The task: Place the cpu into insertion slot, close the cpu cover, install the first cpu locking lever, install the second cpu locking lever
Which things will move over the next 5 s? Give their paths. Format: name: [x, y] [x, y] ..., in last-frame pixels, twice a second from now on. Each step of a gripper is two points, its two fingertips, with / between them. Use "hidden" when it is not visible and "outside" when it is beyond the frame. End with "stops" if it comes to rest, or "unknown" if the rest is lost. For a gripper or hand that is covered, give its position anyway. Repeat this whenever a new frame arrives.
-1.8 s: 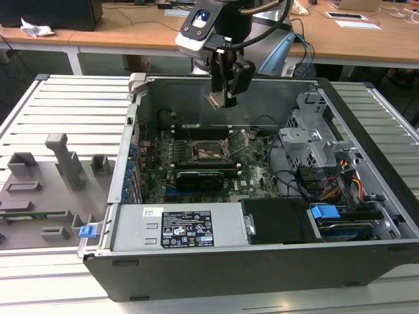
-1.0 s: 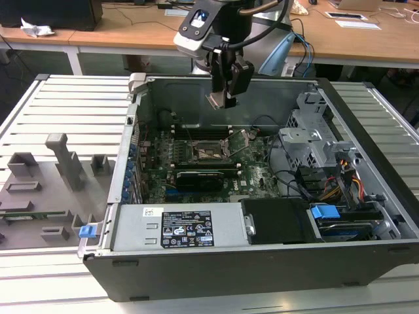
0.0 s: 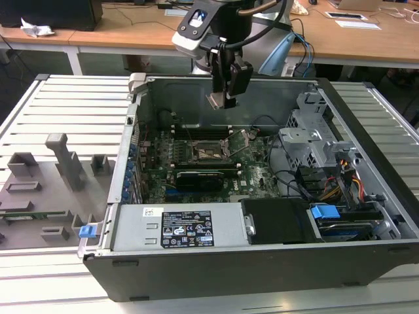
silver CPU chip: [223, 99] [223, 100] [223, 100] [223, 100] [223, 101] [223, 101] [223, 102] [223, 104] [223, 106] [222, 108] [222, 110]
gripper: [228, 108]/[219, 95] [228, 108]/[219, 95] [228, 109]/[219, 95] [228, 109]/[220, 96] [228, 109]/[220, 96] [227, 110]/[220, 96] [227, 111]/[221, 97] [226, 111]/[221, 98] [226, 114]/[221, 100] [225, 117]/[220, 103] [225, 118]/[220, 104]

